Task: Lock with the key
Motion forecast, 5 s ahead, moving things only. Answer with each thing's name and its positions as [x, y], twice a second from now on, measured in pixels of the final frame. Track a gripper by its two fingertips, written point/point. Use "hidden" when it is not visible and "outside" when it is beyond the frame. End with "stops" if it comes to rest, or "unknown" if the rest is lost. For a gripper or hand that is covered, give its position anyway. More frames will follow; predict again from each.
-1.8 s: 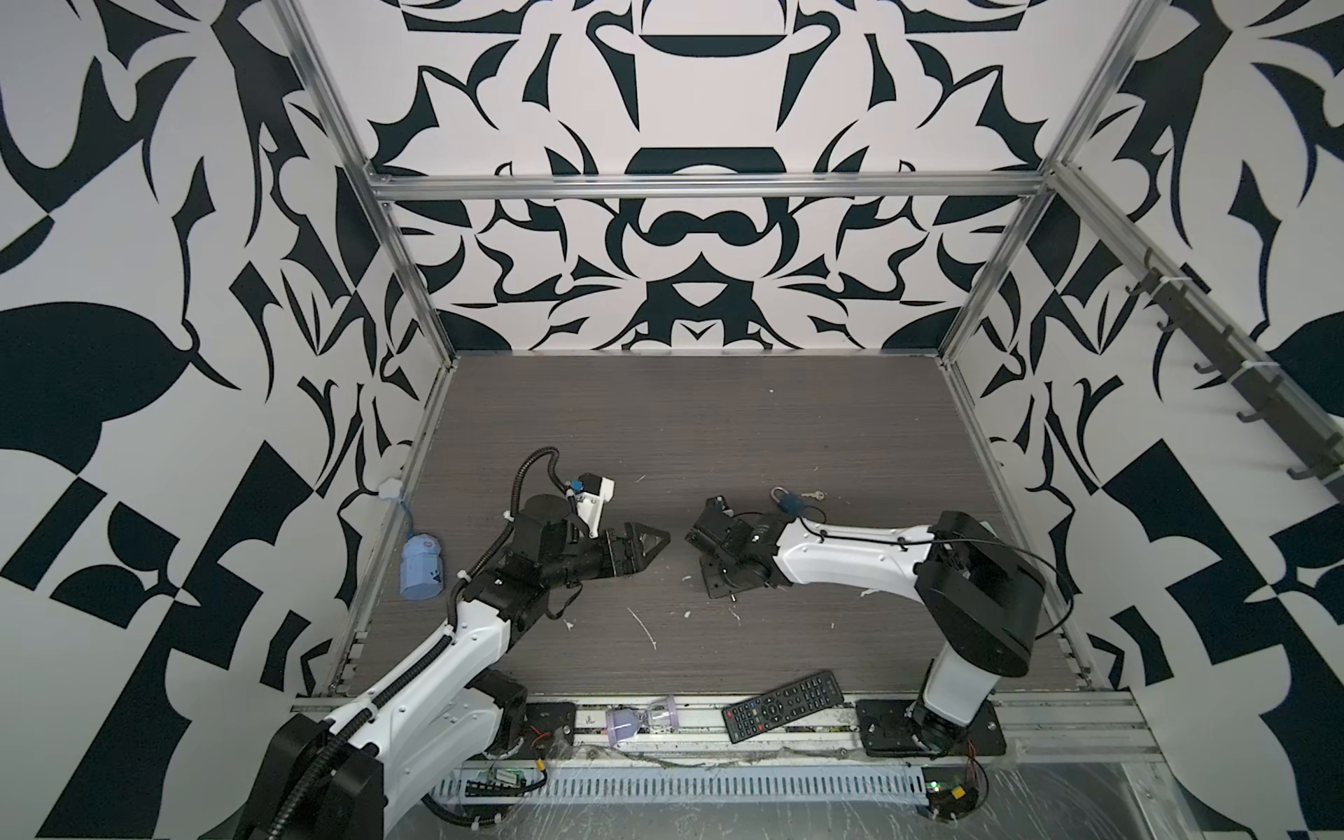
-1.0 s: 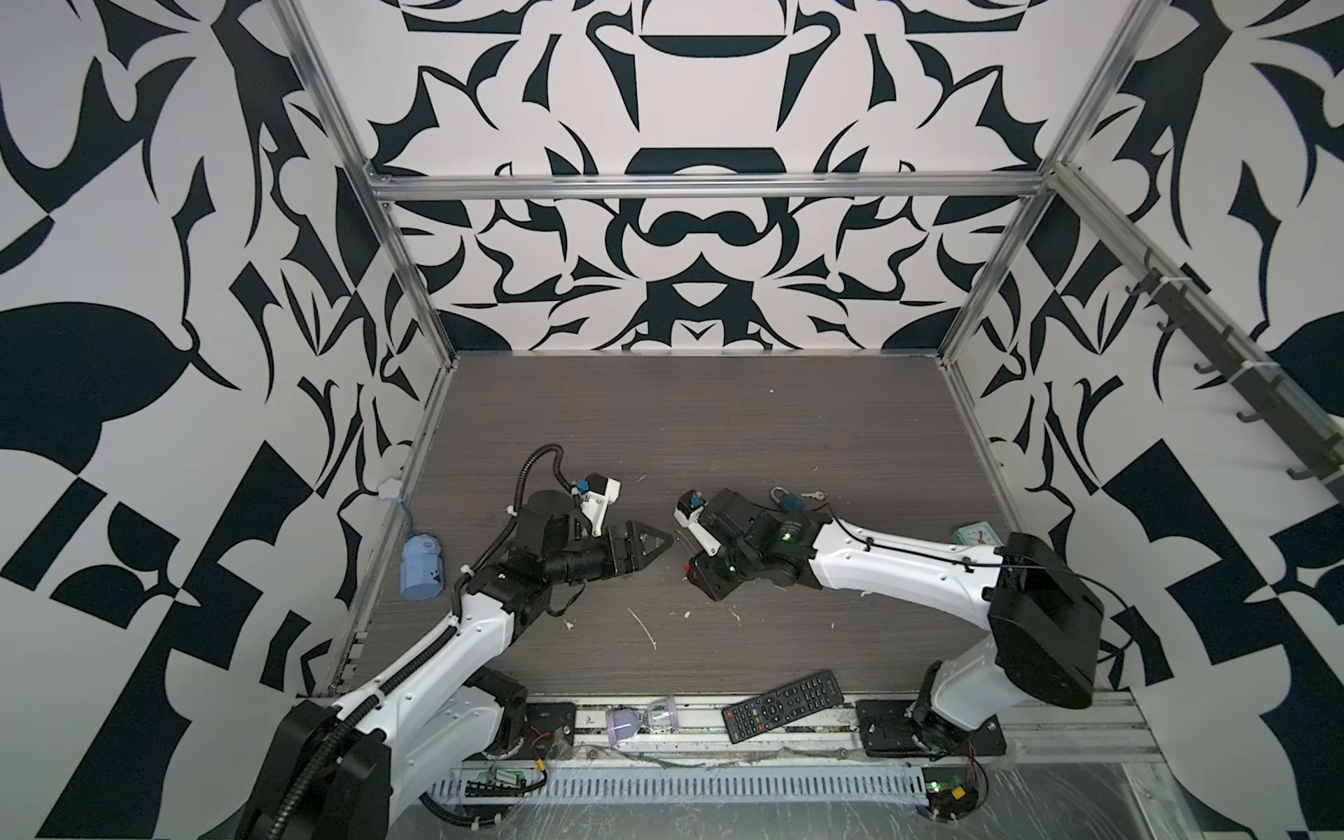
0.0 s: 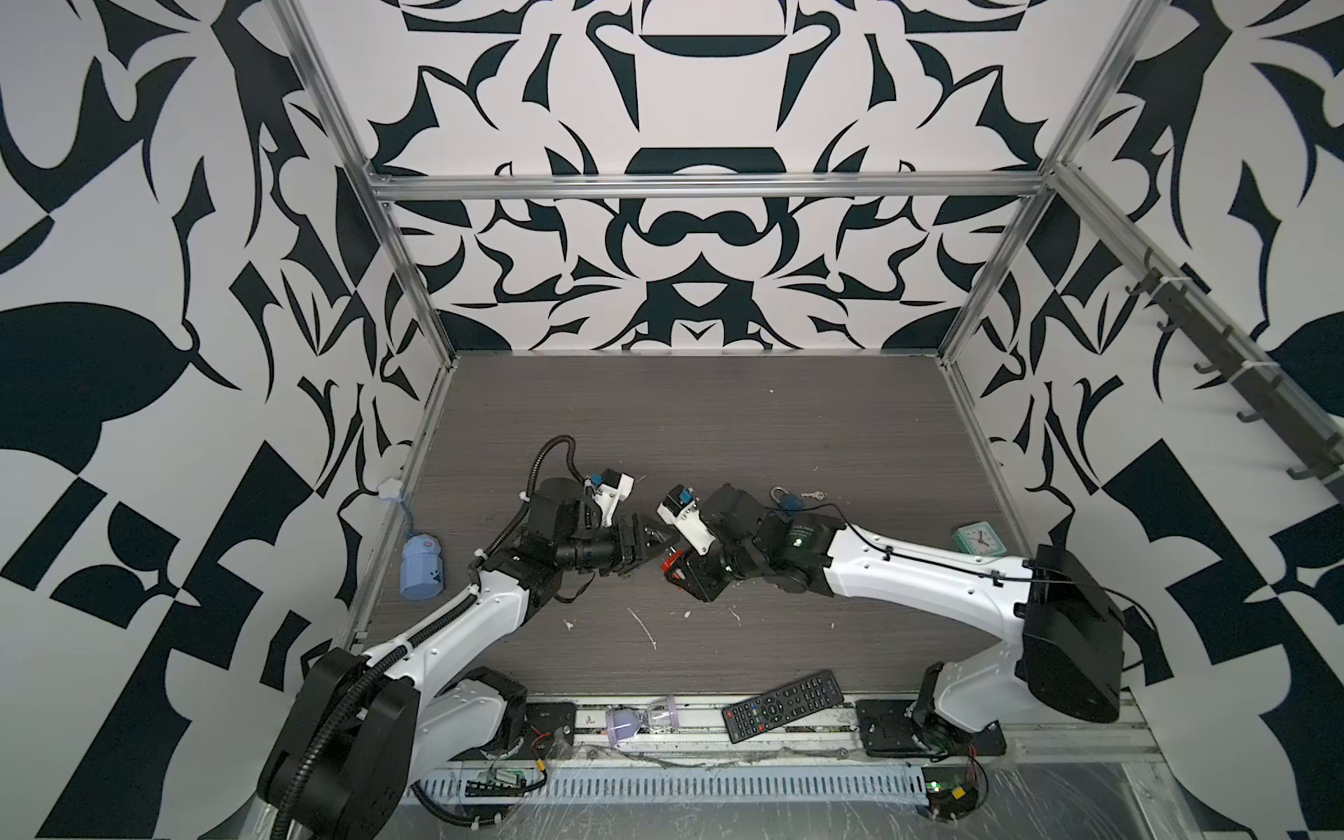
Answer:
red padlock: [674, 561] [671, 559] [670, 560] [672, 564] [674, 567] [674, 536] [672, 508] [670, 502] [669, 502] [680, 503] [721, 506]
robot's left gripper: [663, 546]/[678, 536] [669, 547]/[679, 540] [671, 550]/[679, 544] [672, 564]/[682, 559] [680, 565]/[685, 562] [676, 534]/[681, 530] [671, 506]/[674, 502] [672, 500]/[674, 496] [671, 504]/[673, 500] [671, 512]/[678, 497] [656, 498]/[681, 491]
robot's right gripper: [668, 575]/[683, 561] [665, 575]/[679, 560] [667, 574]/[681, 559] [669, 575]/[683, 558] [672, 576]/[686, 560] [690, 535]/[716, 523] [706, 510]/[718, 515] [692, 502]/[698, 507] [675, 505]/[677, 509] [676, 507]/[677, 510] [738, 504]/[743, 507]

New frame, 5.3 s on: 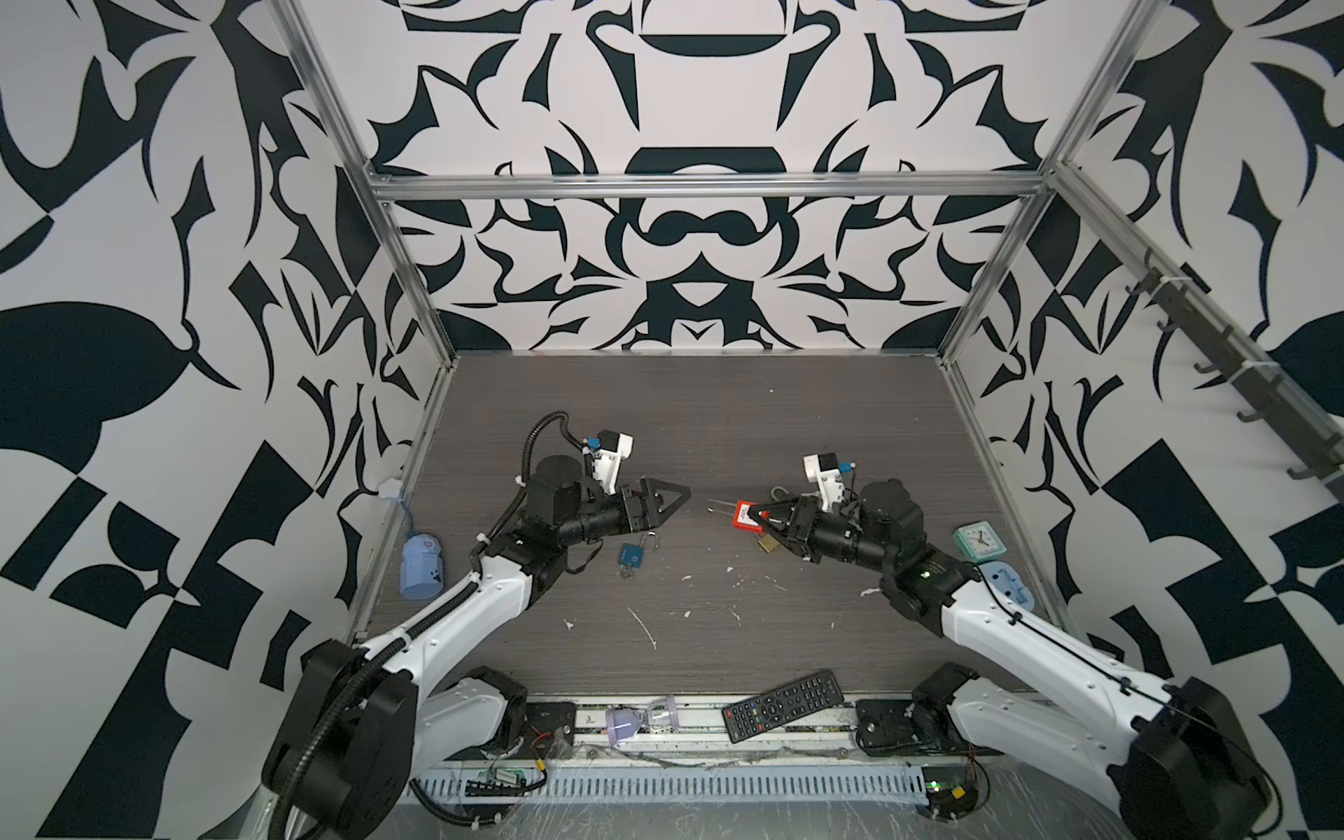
red padlock: [741, 514] [722, 526] [713, 517] [712, 512] [708, 509] [703, 504] [701, 502] [697, 502] [699, 509] [708, 515] [719, 505]
robot's left gripper: [663, 499]/[689, 493] [676, 495]/[694, 493] [685, 500]/[698, 499] [689, 502]/[693, 502] [688, 499]/[689, 498] [684, 492]/[685, 492] [683, 490]/[684, 490] [685, 492]/[686, 491] [692, 492]/[693, 492] [696, 514]/[706, 514] [695, 517]/[704, 518]
robot's right gripper: [750, 511]/[753, 516] [730, 525]/[732, 529] [722, 509]/[724, 513] [720, 507]/[722, 512] [719, 505]/[721, 508] [712, 499]/[713, 503] [708, 496]/[709, 501] [707, 498]/[709, 502] [705, 497]/[707, 500] [716, 512]/[719, 515] [732, 498]/[734, 501]

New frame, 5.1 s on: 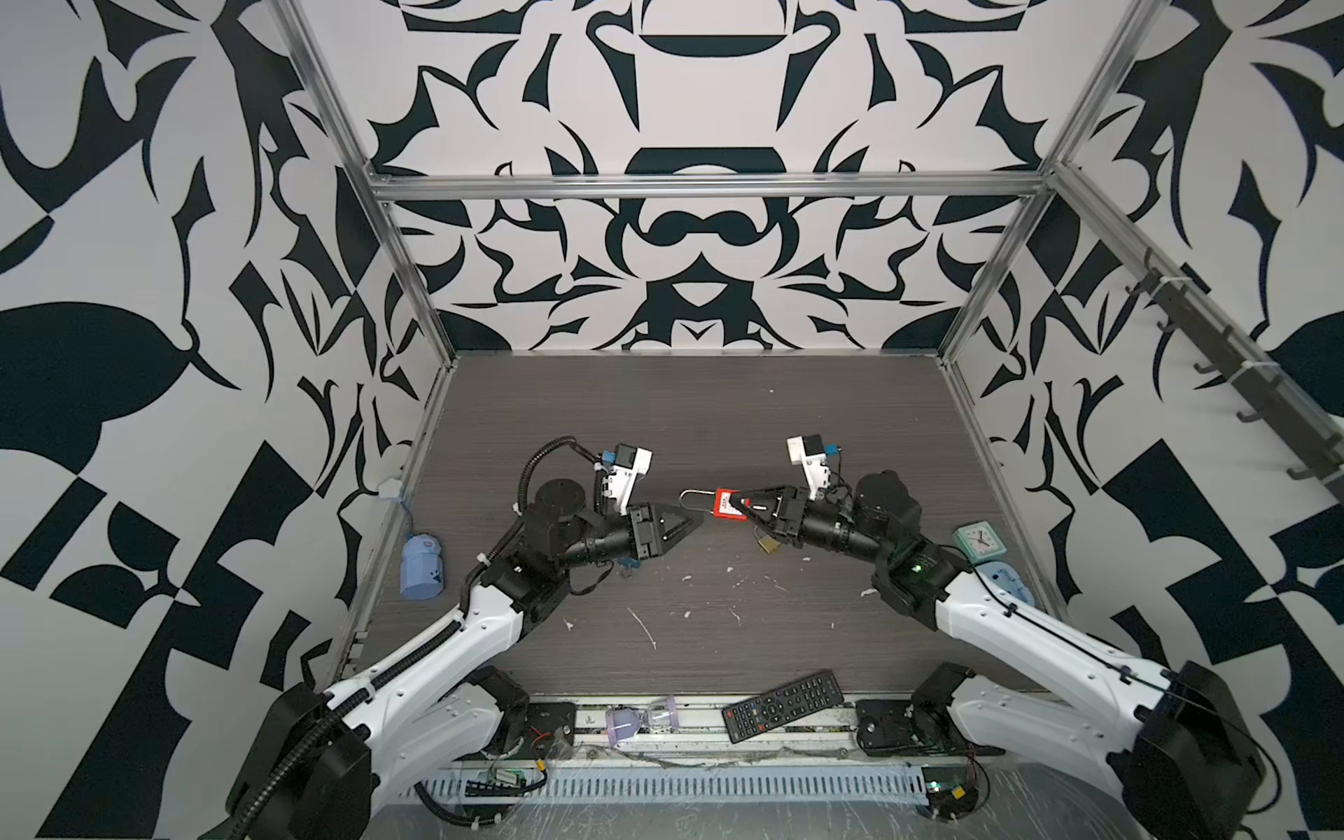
robot's left gripper: [695, 517]/[703, 518] [694, 519]/[698, 519] [694, 519]/[701, 519] [699, 518]/[703, 517] [699, 515]/[701, 514] [693, 499]/[695, 498] [679, 499]/[688, 497] [687, 507]/[700, 507] [706, 506]/[717, 508] [720, 506]/[726, 507] [725, 498]/[729, 497]

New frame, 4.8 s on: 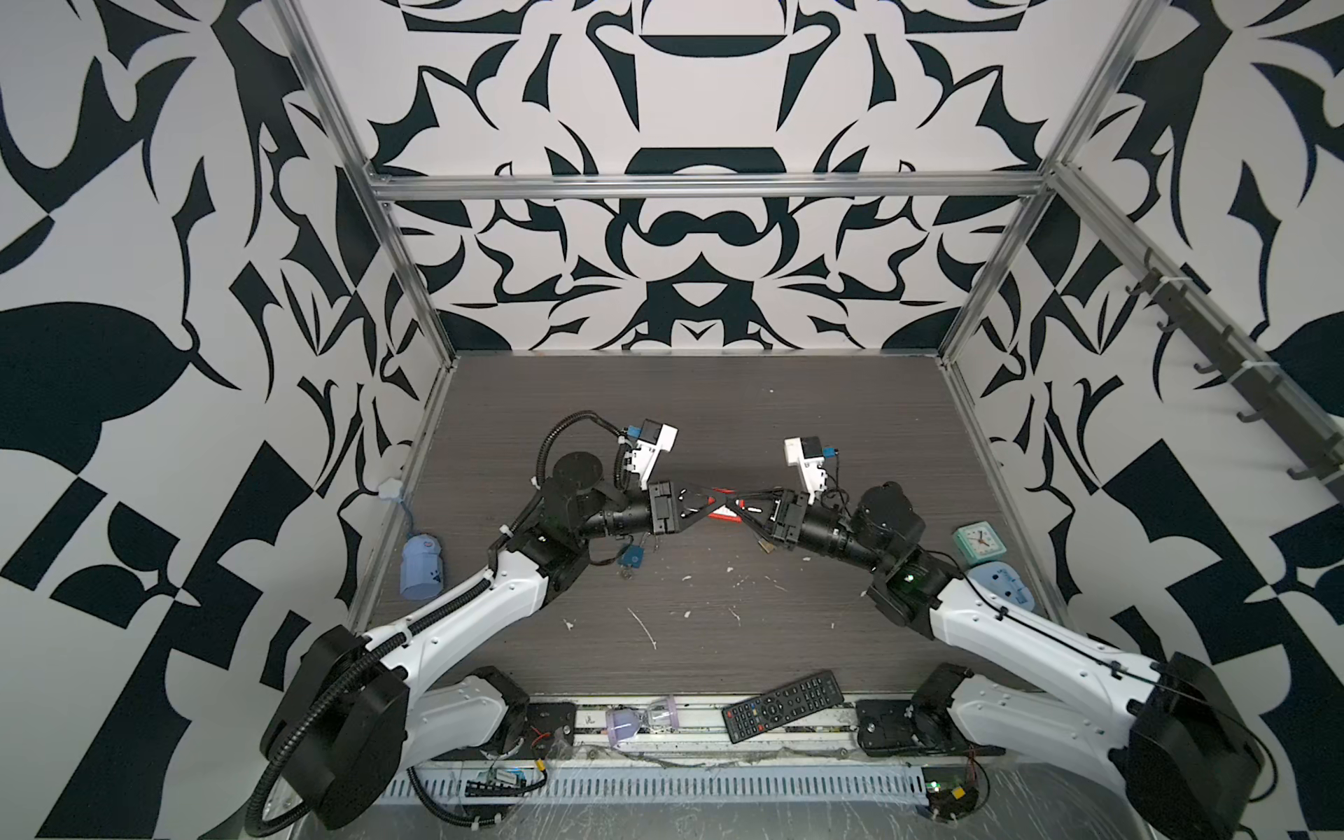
robot's right gripper: [725, 499]/[726, 501] [727, 492]/[728, 494] [735, 498]/[738, 504] [758, 513]/[762, 522] [750, 512]/[749, 526] [748, 509]/[745, 518] [747, 519]/[747, 520] [751, 517]/[751, 518] [775, 512]/[775, 512] [789, 517]/[789, 518] [790, 525]/[791, 525]

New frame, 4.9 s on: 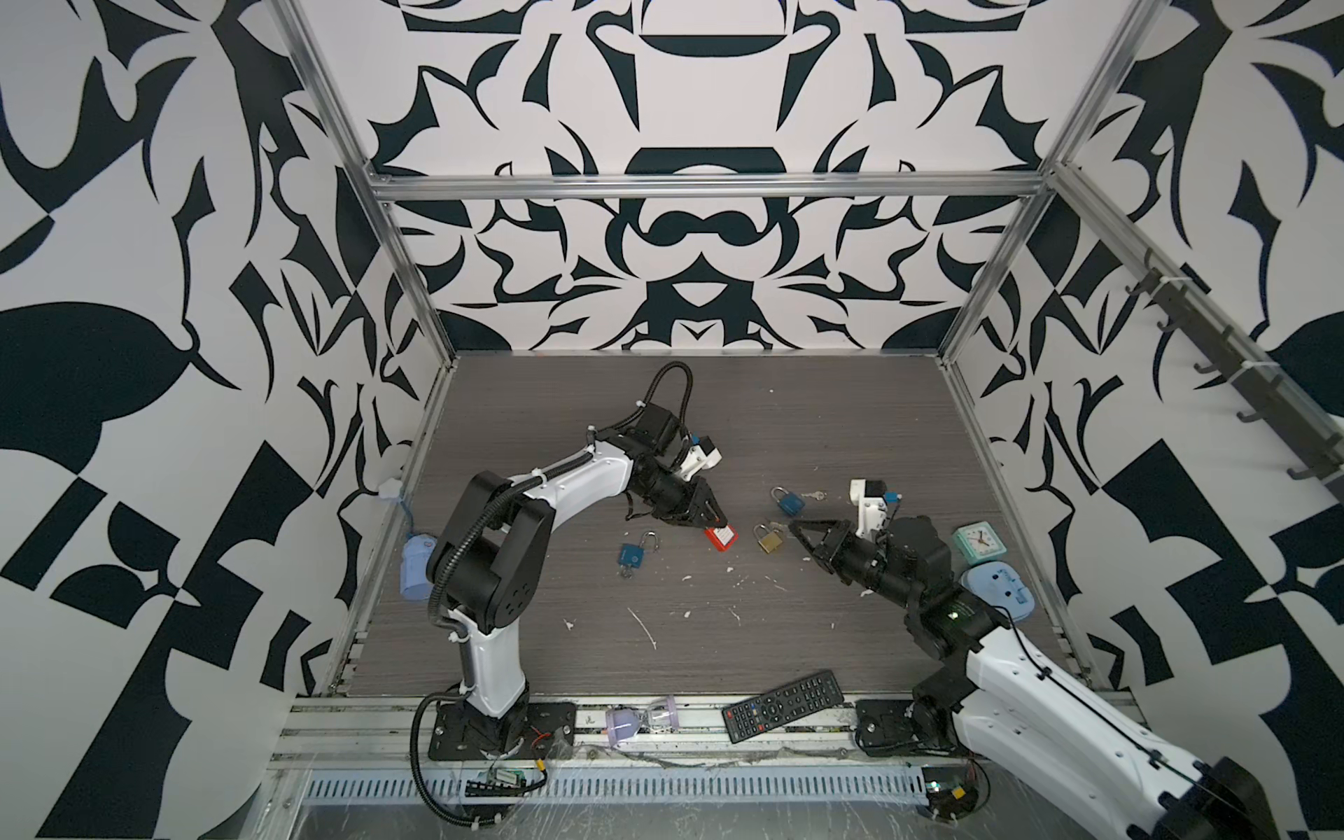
robot's left gripper: [716, 525]/[724, 524] [719, 520]/[727, 521] [716, 523]/[724, 523] [711, 503]/[725, 503] [695, 481]/[713, 480] [654, 490]/[695, 487] [650, 497]/[690, 495] [641, 504]/[681, 505] [640, 507]/[681, 508] [637, 521]/[677, 521] [635, 525]/[675, 523]
robot's right gripper: [791, 525]/[791, 525] [788, 530]/[788, 530] [788, 536]/[789, 537] [783, 540]/[783, 541] [777, 524]/[777, 524] [752, 501]/[753, 502] [743, 503]/[744, 503] [745, 511]/[746, 512] [736, 511]/[739, 513] [738, 511]/[746, 516] [716, 511]/[727, 514]

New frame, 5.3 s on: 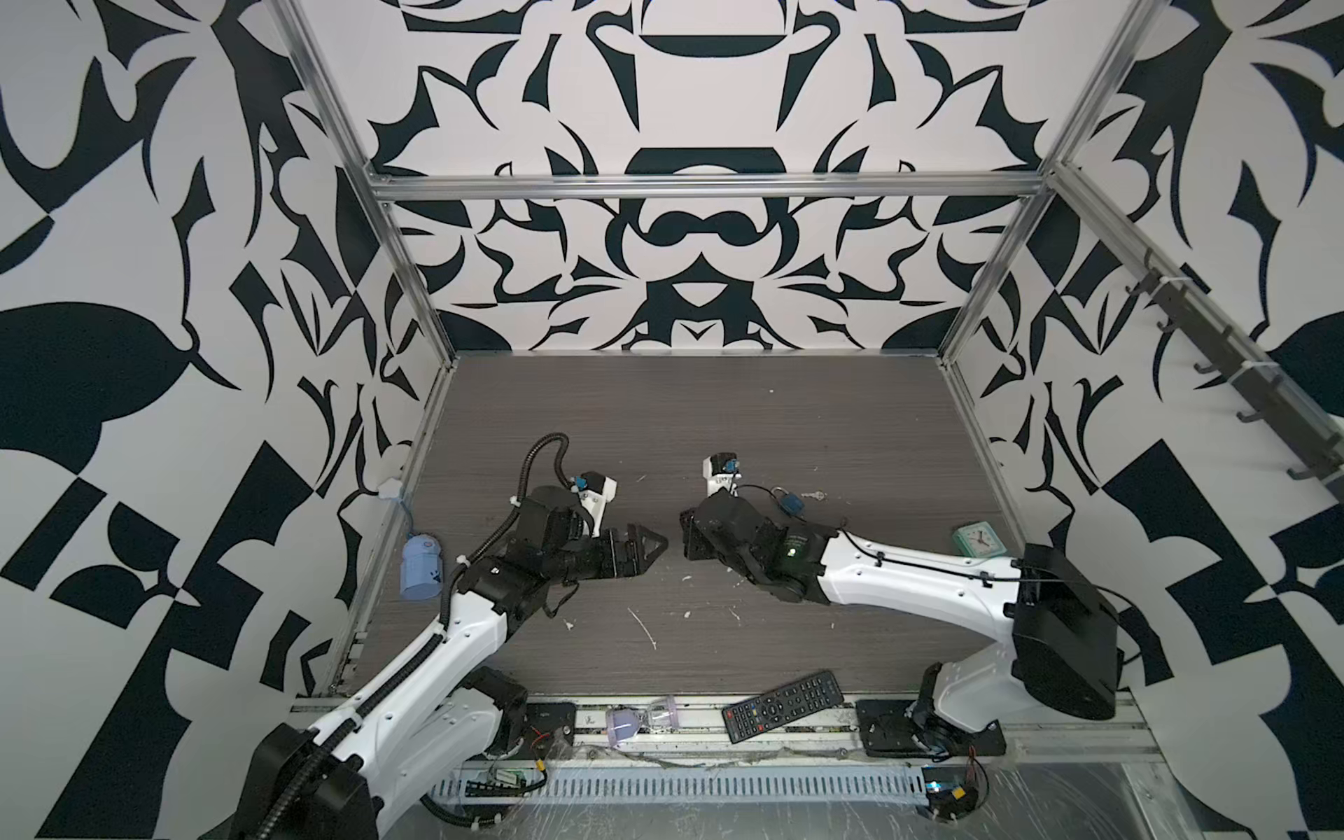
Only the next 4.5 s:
robot's left gripper: [628, 547]/[666, 542] [600, 538]/[639, 532] [584, 546]/[627, 535] [566, 546]/[610, 531] [562, 552]/[606, 535] [566, 559]/[610, 542] [569, 561]/[612, 545] [584, 565]/[623, 550] stops
robot's right gripper: [683, 515]/[700, 514] [650, 543]/[675, 538] [622, 538]/[653, 533] [620, 542]/[654, 539] [622, 546]/[655, 545] [620, 552]/[651, 550] [625, 556]/[652, 554] [636, 561]/[659, 556] [644, 566]/[664, 559] [649, 567]/[667, 560]

